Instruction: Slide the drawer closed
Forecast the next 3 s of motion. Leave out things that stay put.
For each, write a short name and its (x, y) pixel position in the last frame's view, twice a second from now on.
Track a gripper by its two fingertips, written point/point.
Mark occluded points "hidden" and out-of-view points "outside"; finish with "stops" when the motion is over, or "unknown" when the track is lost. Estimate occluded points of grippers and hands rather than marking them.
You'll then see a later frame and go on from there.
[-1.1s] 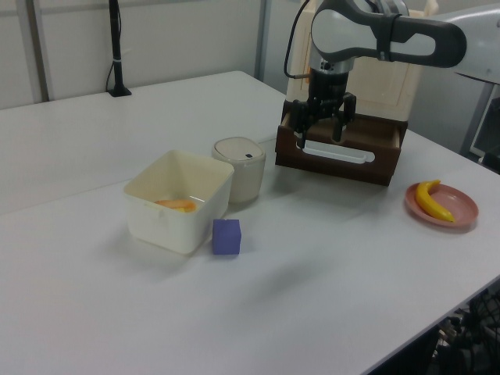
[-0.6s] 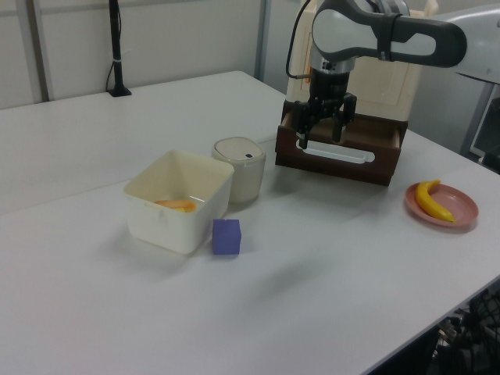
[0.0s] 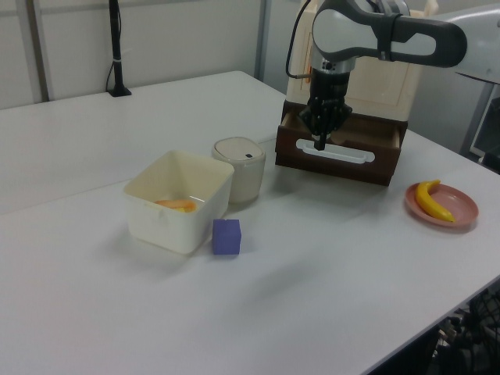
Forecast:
brown drawer with white handle: (340, 141) (340, 141) (341, 138) (343, 129) (345, 122) stops
gripper: (320, 149)/(319, 149) (323, 163)/(323, 163) (320, 169)/(319, 169) (331, 144)/(331, 144) (335, 136)/(335, 136) (322, 154)/(322, 154) (334, 136)/(318, 139)

